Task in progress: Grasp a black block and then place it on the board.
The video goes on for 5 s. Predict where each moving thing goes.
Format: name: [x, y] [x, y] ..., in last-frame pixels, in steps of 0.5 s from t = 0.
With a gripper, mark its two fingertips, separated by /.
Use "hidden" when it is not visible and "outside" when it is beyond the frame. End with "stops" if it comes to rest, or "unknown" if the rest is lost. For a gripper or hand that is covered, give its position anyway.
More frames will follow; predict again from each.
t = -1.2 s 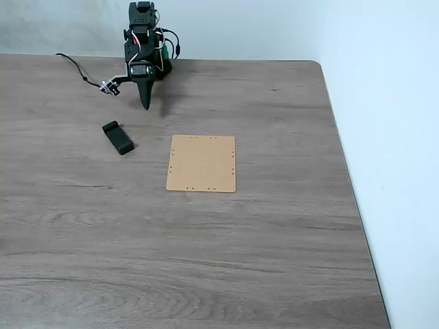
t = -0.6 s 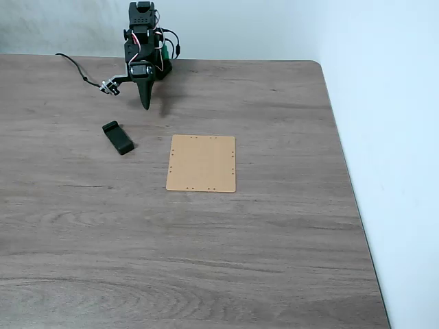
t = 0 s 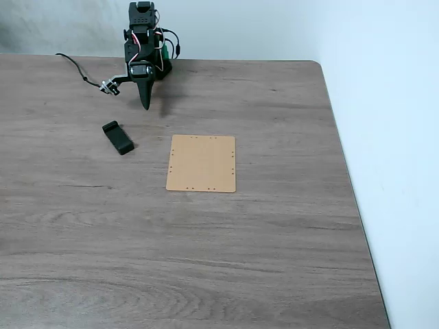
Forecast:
black robot gripper: [147, 110]/[147, 108] [147, 110]/[147, 108] [147, 110]/[147, 108] [147, 110]/[147, 108] [141, 109]/[141, 107] [134, 116]/[135, 112] [130, 127]/[131, 121] [125, 138]/[127, 130] [124, 145]/[126, 136] [124, 148]/[125, 139] [123, 147]/[125, 140]

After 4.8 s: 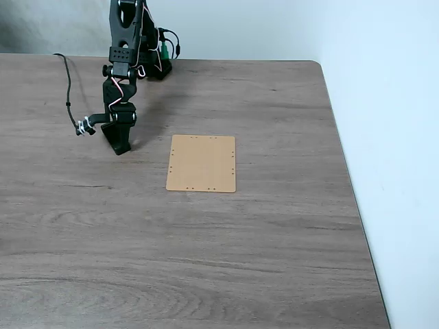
black block: [116, 138] [117, 137] [136, 130] [177, 139] [195, 149] [198, 154] stops
black robot gripper: [123, 147]/[125, 141] [124, 146]/[126, 140] [144, 138]/[144, 132] [187, 146]/[185, 141] [207, 155]/[204, 150] [217, 160]/[206, 155] [209, 150]/[199, 146] [174, 124]/[173, 121] [150, 111]/[150, 108] stops

